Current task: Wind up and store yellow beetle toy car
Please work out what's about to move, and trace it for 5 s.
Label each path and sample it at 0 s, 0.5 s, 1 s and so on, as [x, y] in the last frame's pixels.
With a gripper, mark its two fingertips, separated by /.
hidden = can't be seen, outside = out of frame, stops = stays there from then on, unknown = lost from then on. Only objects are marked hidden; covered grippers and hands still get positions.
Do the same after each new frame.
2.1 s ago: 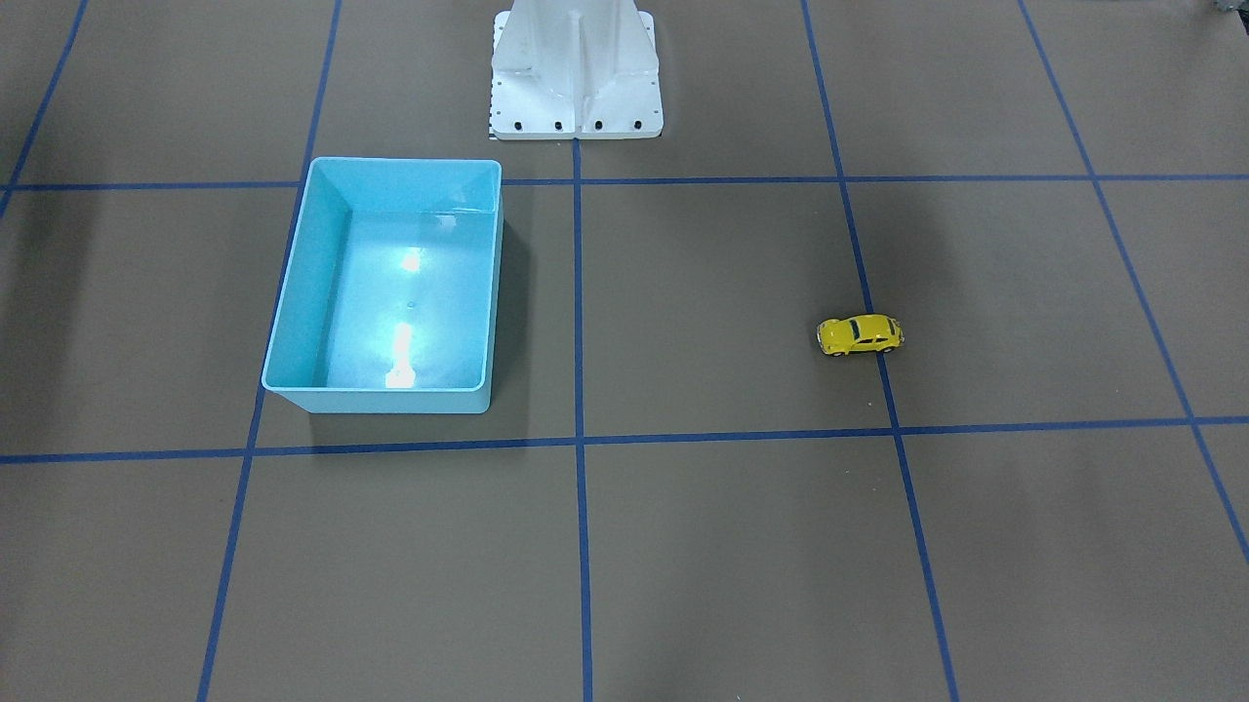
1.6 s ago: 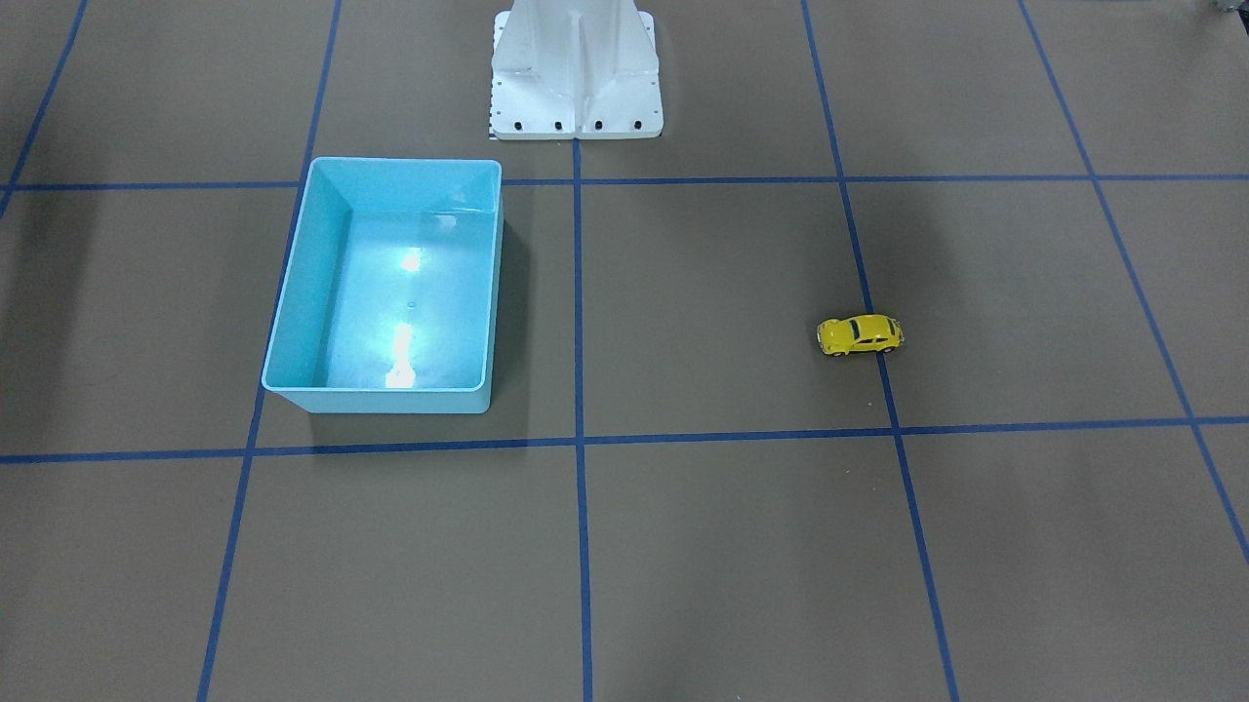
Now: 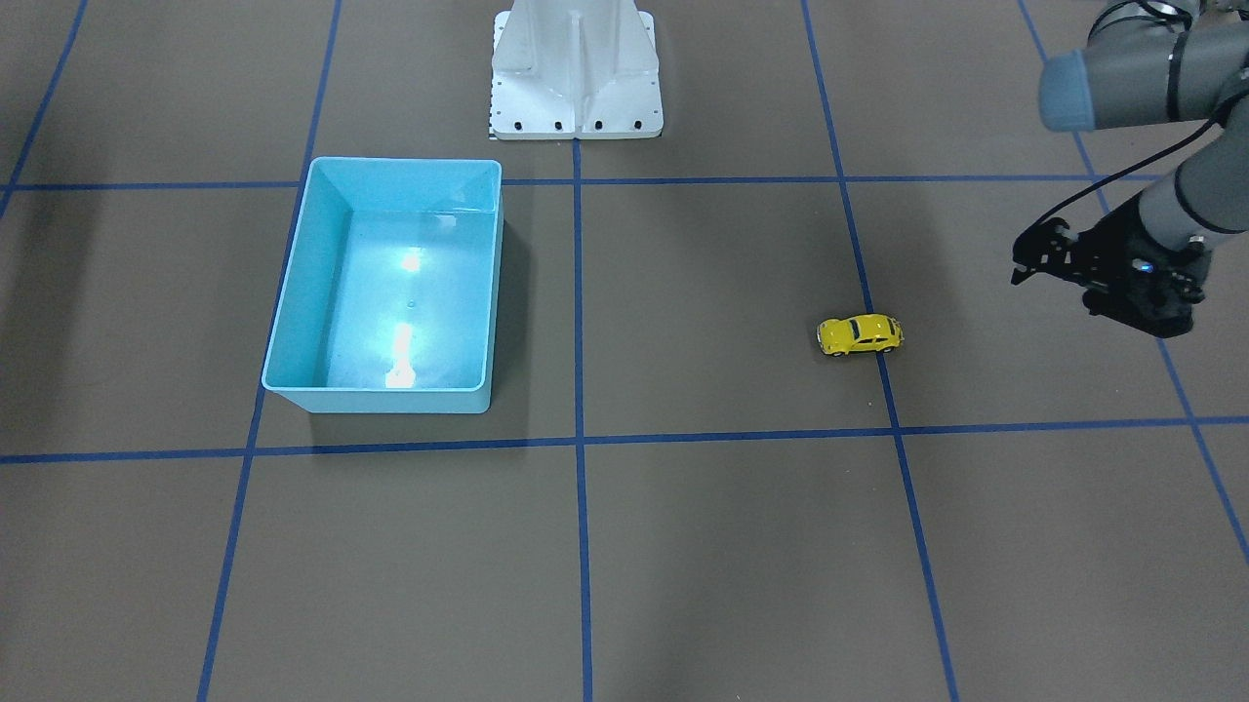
robot's left gripper: [1100, 306]/[1027, 279] [925, 319]/[863, 280] [829, 307]/[789, 260] [814, 335]/[802, 280] [823, 352]/[822, 296] [852, 359]/[842, 303] [852, 356]/[838, 299] [846, 363]/[833, 306] [846, 362]/[835, 315] [847, 355]/[839, 324] [838, 349]/[831, 317]

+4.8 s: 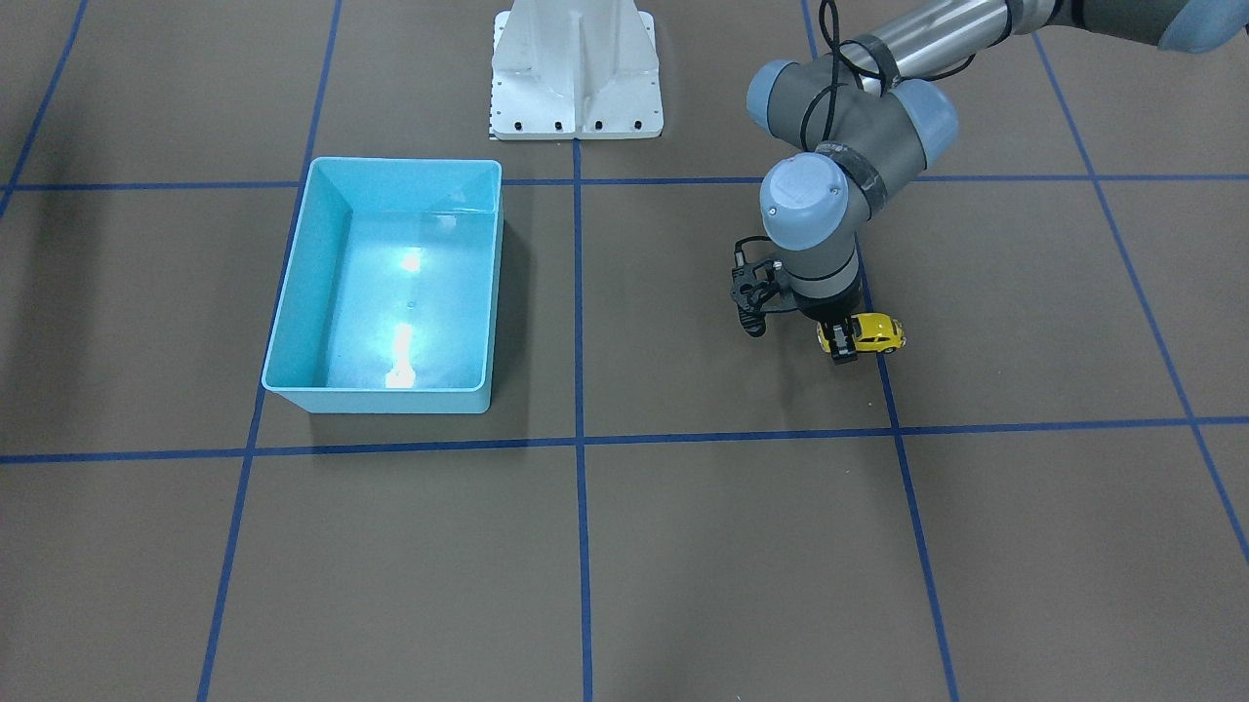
yellow beetle toy car: [863, 333] [857, 328] [854, 324] [856, 325] [859, 326] [864, 331] [869, 336] [878, 336] [887, 335] [898, 335] [909, 334]
robot's left gripper: [844, 354]/[837, 323] [830, 345]/[827, 312] [839, 340]/[837, 308] [842, 340]/[839, 307] [847, 344]/[843, 311] [853, 352]/[848, 320] [854, 356]/[849, 324] [857, 356]/[852, 324] [868, 354]/[863, 322] [878, 351]/[873, 320] [891, 350]/[885, 320]

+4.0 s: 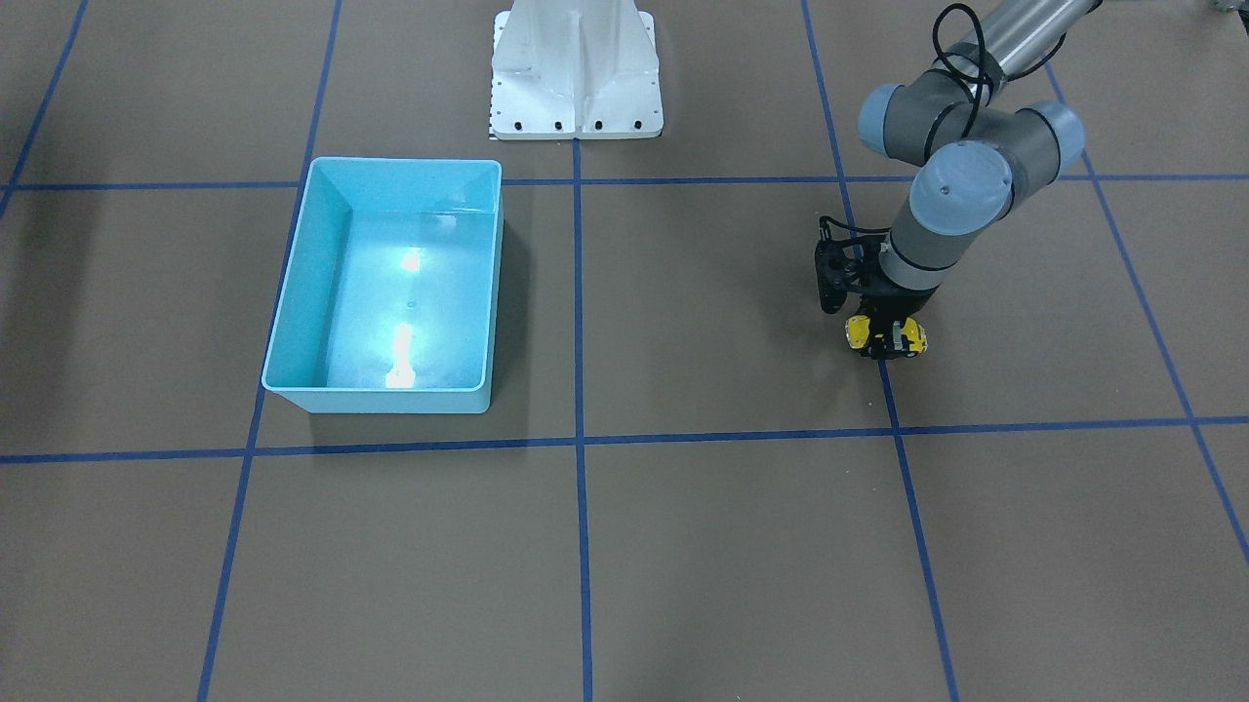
yellow beetle toy car: [886, 335] [897, 335] [909, 334] [920, 334] [927, 332] [935, 331] [945, 330] [946, 329] [900, 328] [785, 328] [686, 328]
robot's left gripper: [867, 354]/[862, 322] [878, 351]/[873, 320] [890, 350]/[884, 320] [903, 351]/[897, 321] [909, 351]/[903, 321] [915, 350]/[909, 320] [926, 348]/[919, 318] [933, 347]/[927, 317] [942, 357]/[930, 303] [944, 358]/[931, 303] [959, 363]/[943, 308]

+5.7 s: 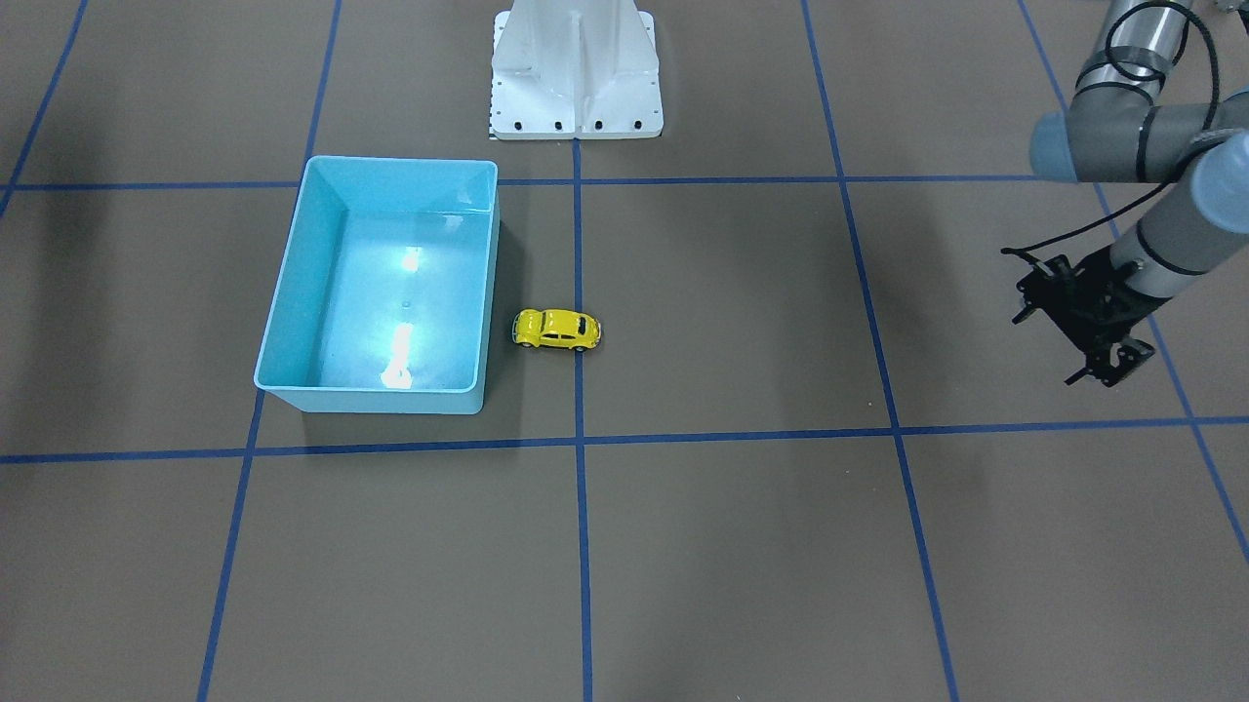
yellow beetle toy car: [556, 330] [556, 330] [556, 330] [556, 330] [556, 330] [556, 330] [556, 330] [556, 330] [556, 330] [567, 323] [601, 293]
robot's left gripper: [1071, 378]/[1022, 323] outside/[1177, 307] outside outside outside outside outside stops
robot's right gripper: outside [37, 189]/outside [219, 219]/[108, 249] [397, 236]/[330, 301] [523, 203]/[501, 269] [556, 260]/[552, 321] [555, 285]/[553, 344] [557, 293]/[554, 351] [566, 300]/[562, 357] [571, 309]/[569, 338] [618, 282]/[615, 313]

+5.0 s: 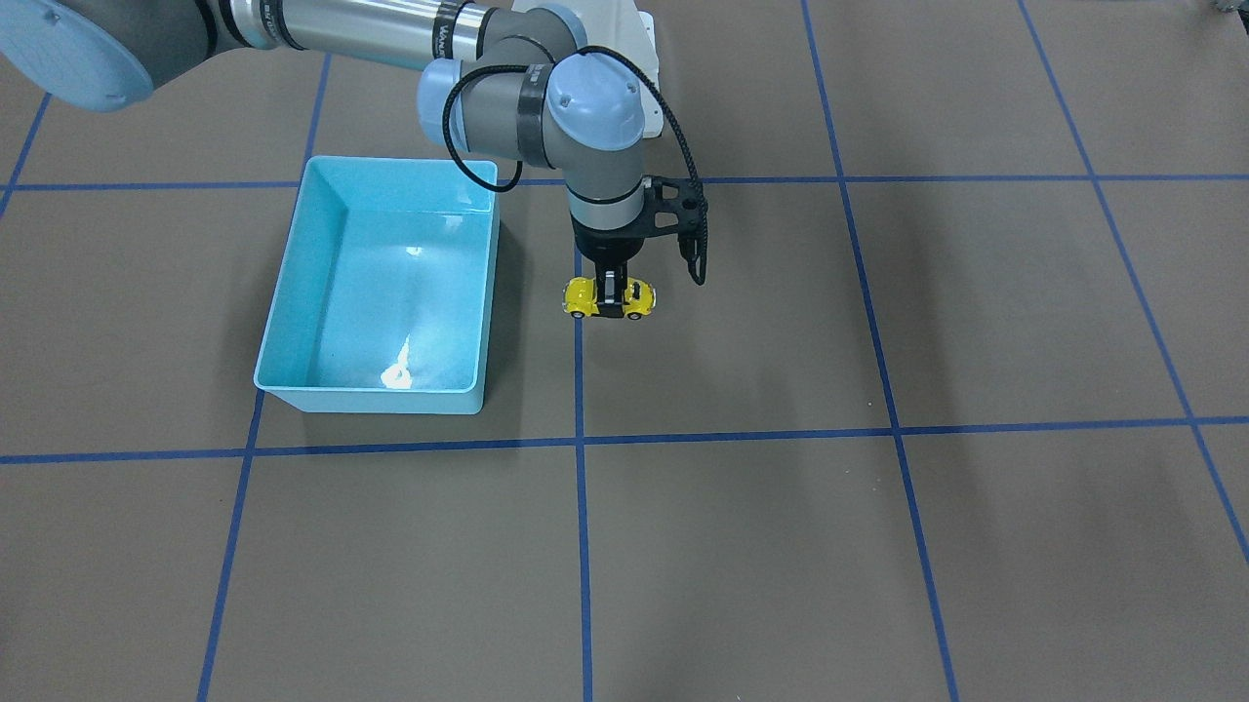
yellow beetle toy car: [609, 298] [522, 239] [453, 234] [405, 263] [402, 276] [398, 288] [397, 298] stops
robot's right gripper: [613, 288]/[610, 317] [580, 220]/[576, 253] [426, 219]/[421, 252] [422, 248]/[421, 279] [416, 259]/[416, 289] [416, 277]/[416, 305] [411, 276]/[411, 308] [415, 256]/[413, 313] [371, 233]/[349, 297] [138, 261]/[43, 318] outside

